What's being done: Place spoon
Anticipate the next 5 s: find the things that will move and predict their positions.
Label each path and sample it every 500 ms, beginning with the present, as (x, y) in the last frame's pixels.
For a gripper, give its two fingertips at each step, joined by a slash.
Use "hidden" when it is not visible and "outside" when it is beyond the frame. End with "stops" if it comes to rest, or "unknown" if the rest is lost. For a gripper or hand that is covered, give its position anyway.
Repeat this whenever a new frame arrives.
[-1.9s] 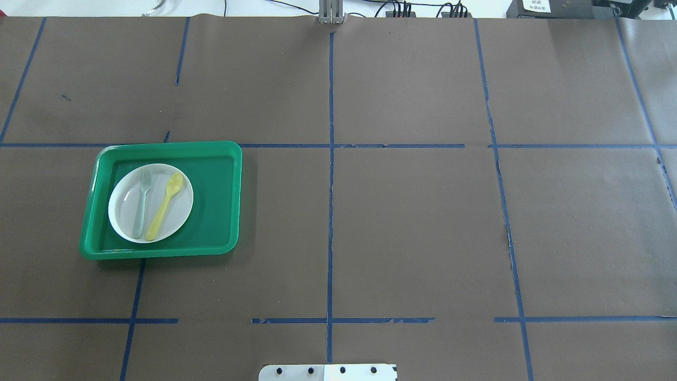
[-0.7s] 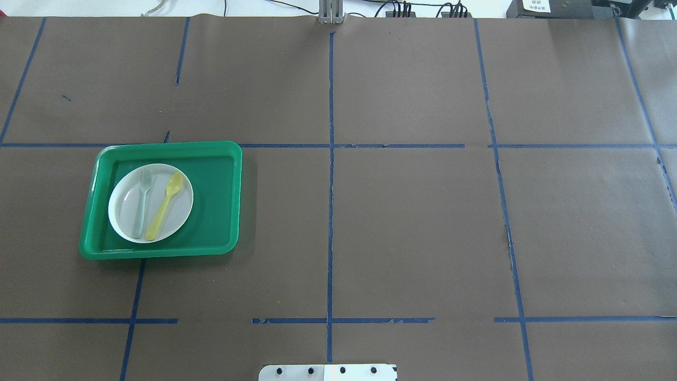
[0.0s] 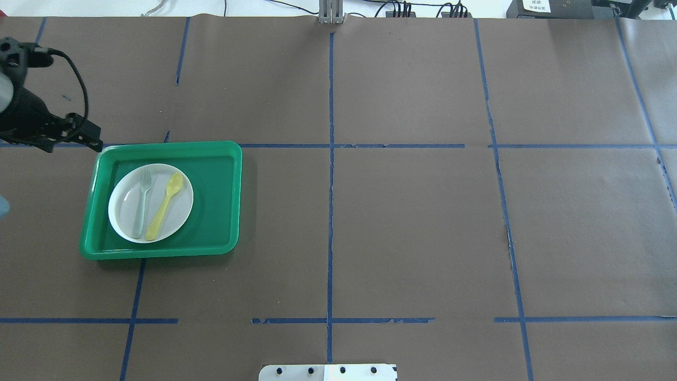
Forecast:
yellow plastic spoon: (164, 205) (164, 205) (164, 205) (164, 205) (164, 205) (163, 205) (165, 203) (155, 191) (162, 175) (185, 176) (206, 194)
robot's left gripper: (51, 147)/(97, 147) (110, 177)/(149, 177) (139, 197)/(172, 198) (151, 198)/(177, 198) (153, 198)/(176, 199) (155, 198)/(175, 199) (163, 199)/(169, 200) (157, 189)/(162, 189) (155, 170)/(161, 170) (186, 170)/(192, 169) (205, 190)/(211, 190)

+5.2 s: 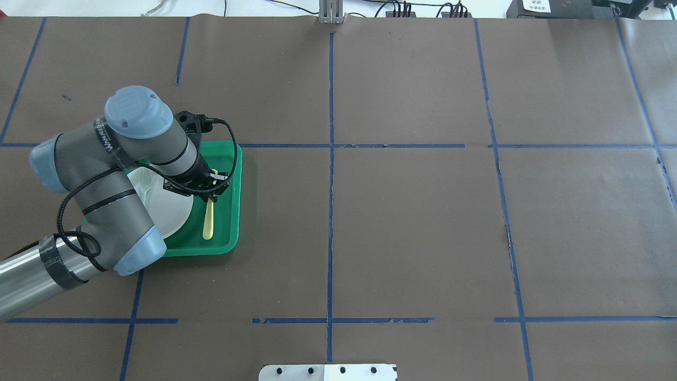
robot's left gripper: (208, 199)/(214, 199) (203, 203)/(219, 202) (189, 185)/(215, 184) (158, 147)/(197, 145) (93, 112)/(135, 113) outside/(25, 113) outside outside outside outside outside

